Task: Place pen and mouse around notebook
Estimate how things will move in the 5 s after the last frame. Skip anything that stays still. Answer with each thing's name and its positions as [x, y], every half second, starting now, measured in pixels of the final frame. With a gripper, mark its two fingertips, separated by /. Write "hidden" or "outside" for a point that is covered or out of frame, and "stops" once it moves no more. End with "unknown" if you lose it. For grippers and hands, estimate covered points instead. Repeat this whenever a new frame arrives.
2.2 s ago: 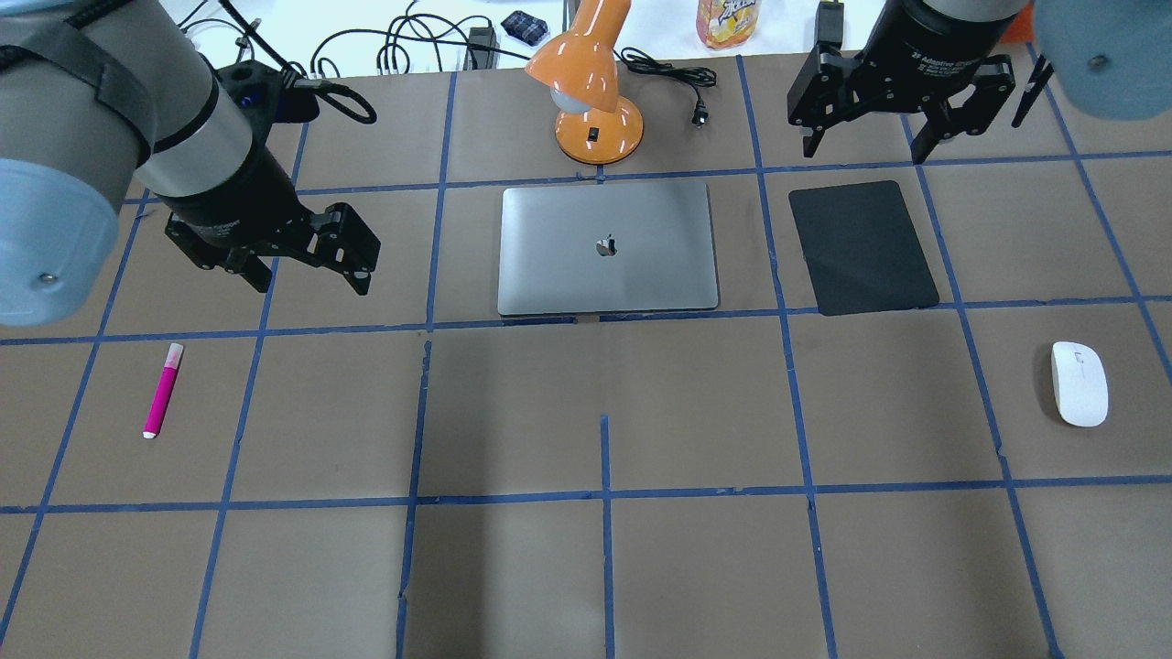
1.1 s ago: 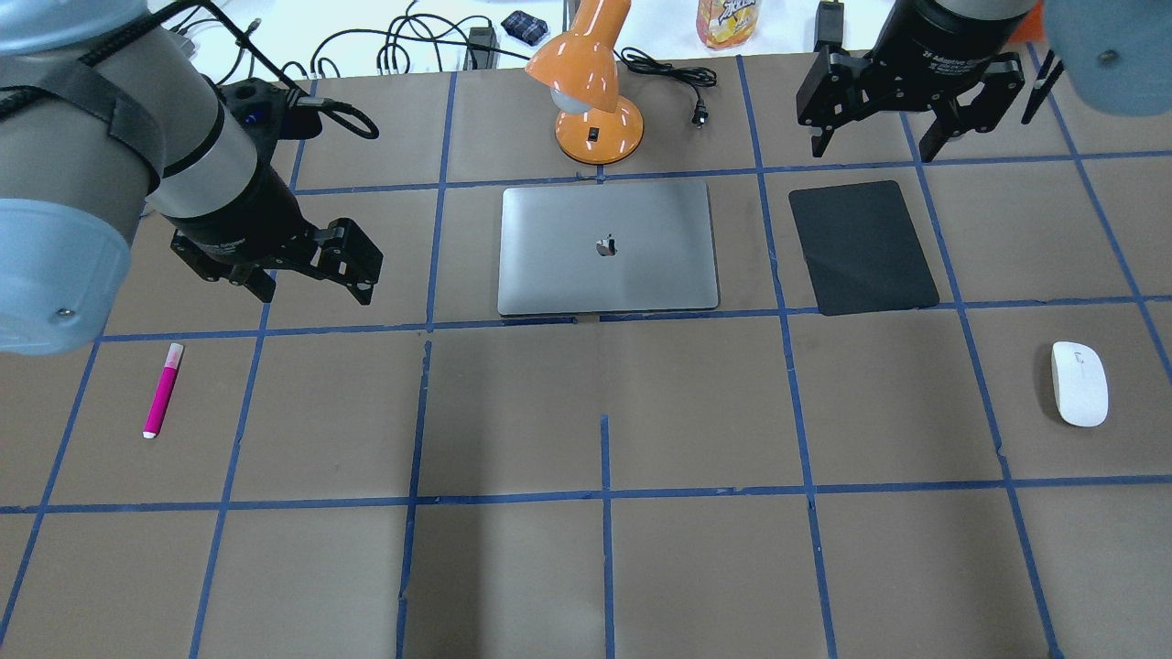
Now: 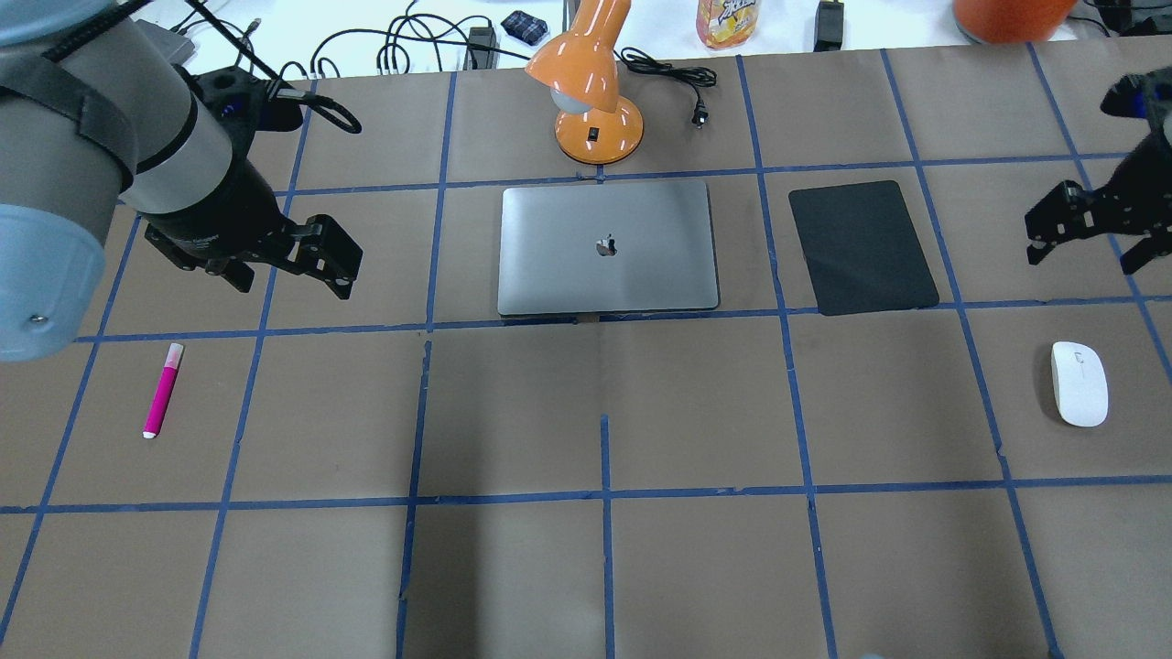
white computer mouse: [1079, 383] [1079, 383] [1079, 383] [1079, 383] [1082, 383] [1090, 375] [1031, 287] [911, 215] [877, 218] [864, 229] [863, 230]
robot's left gripper: [254, 284]/[344, 290] [129, 298]/[218, 296] [37, 325]/[118, 325] [70, 339]/[140, 336] [114, 349]/[176, 345] [134, 368]/[191, 364] [139, 379]/[191, 376] [138, 386]/[189, 383] [146, 388]/[188, 386] [156, 390]/[182, 389] [154, 388]/[166, 387]
robot's right gripper: [1035, 256]/[1123, 265] [1055, 330]/[1134, 341] [1061, 363]/[1136, 373] [1054, 376]/[1127, 387] [1051, 378]/[1116, 388] [1061, 371]/[1108, 378] [1020, 289]/[1068, 288] [879, 211]/[920, 204] [850, 216]/[888, 208] [842, 228]/[888, 220] [845, 222]/[901, 215]

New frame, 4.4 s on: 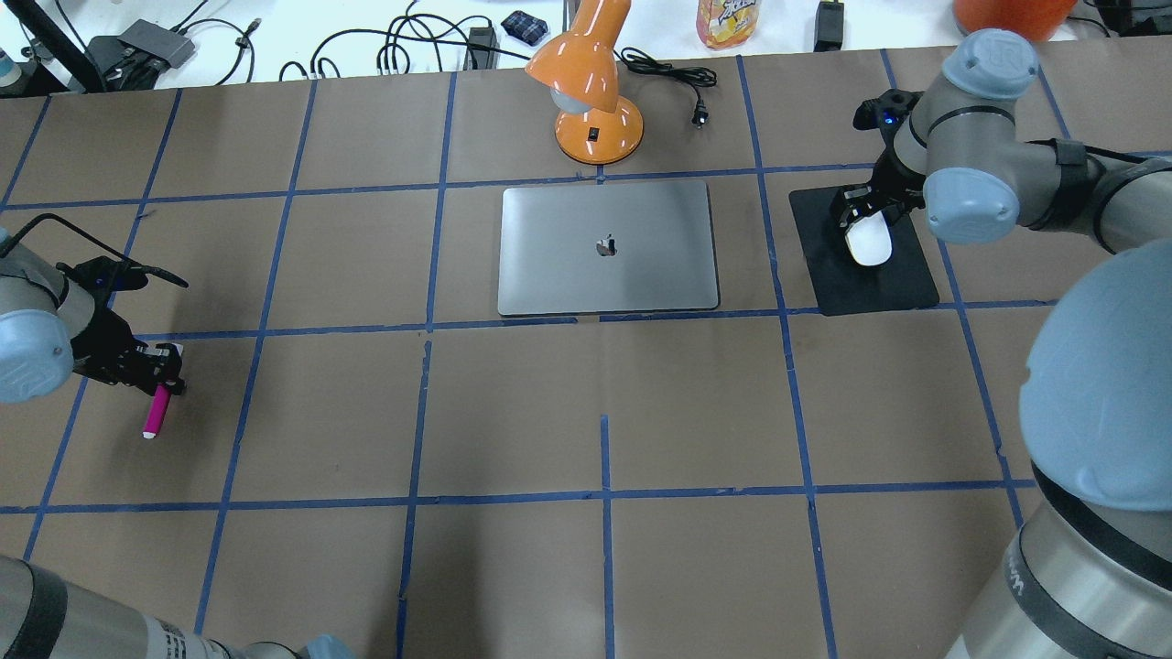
pink marker pen: [163, 390] [154, 381] [159, 359] [225, 323] [324, 313] [423, 326] [522, 338] [567, 350] [588, 362] [599, 368] [599, 368]
robot's left gripper: [152, 390]/[185, 388] [159, 391]/[170, 390] [147, 361]/[160, 358] [220, 319]/[232, 314] [325, 306]/[336, 299] [442, 308]/[450, 299] [527, 336]/[534, 326] [573, 356]/[578, 346] [593, 372]/[597, 360] [586, 377]/[599, 343] [501, 334]/[541, 284]
robot's right gripper: [844, 227]/[886, 219] [841, 226]/[896, 218] [862, 201]/[928, 201] [876, 185]/[959, 189] [848, 173]/[944, 181] [796, 188]/[894, 195] [793, 190]/[896, 196] [789, 176]/[890, 177] stops

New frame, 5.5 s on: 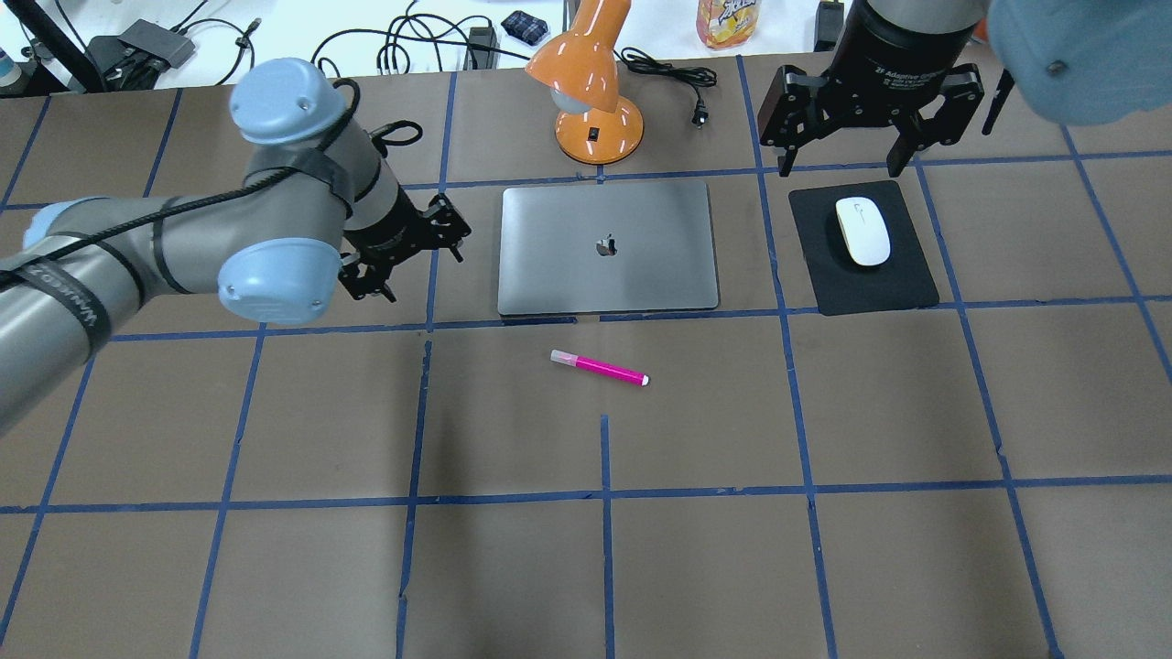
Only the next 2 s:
robot's left gripper: [395, 295]/[455, 259] [284, 264]/[357, 241] [230, 249]/[315, 229] [256, 261]/[345, 249] [254, 261]/[346, 253]

